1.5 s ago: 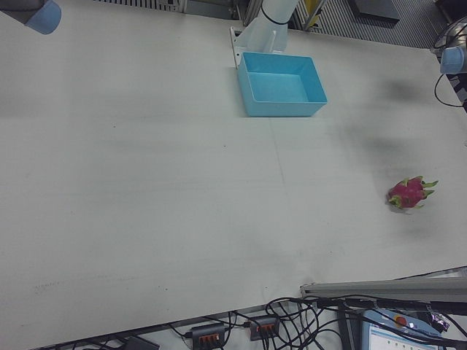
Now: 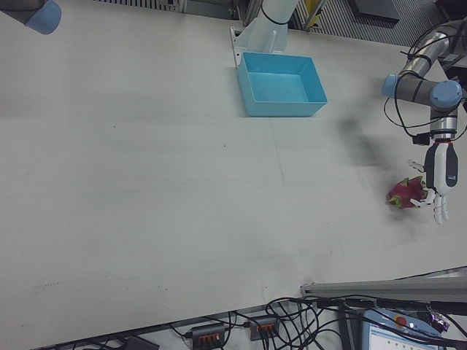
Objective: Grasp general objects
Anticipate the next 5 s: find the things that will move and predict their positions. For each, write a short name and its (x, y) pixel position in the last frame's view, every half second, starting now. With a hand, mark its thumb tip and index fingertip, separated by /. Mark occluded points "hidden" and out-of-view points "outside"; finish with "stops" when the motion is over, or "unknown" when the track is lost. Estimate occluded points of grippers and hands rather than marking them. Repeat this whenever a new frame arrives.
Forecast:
pink dragon fruit: (409, 193) (409, 194) (408, 194) (407, 194) (407, 193) (406, 192) (401, 184) (396, 177) (387, 160) (361, 111) (323, 64)
robot hand: (409, 161)/(411, 201) (406, 165)/(407, 203) (404, 169)/(403, 205) (403, 169)/(402, 202) (401, 169)/(400, 200) (400, 168)/(399, 196) (400, 163)/(394, 185) (400, 157)/(390, 173) (394, 142)/(381, 152) (364, 96)/(357, 98) (326, 50)/(320, 45)

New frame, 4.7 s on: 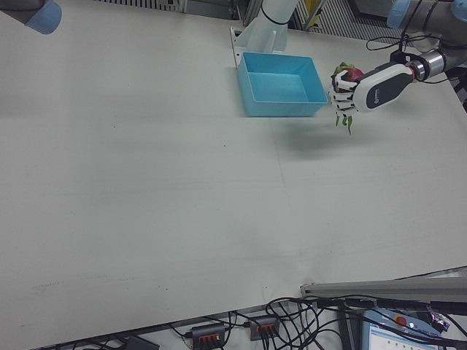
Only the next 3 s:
pink dragon fruit: (348, 87) (301, 43) (287, 33) (274, 72) (263, 78) stops
robot hand: (350, 74)/(346, 71) (303, 28)/(297, 21) (289, 15)/(284, 9) (275, 21)/(258, 36) (305, 61)/(292, 79) (404, 111)/(406, 124) outside

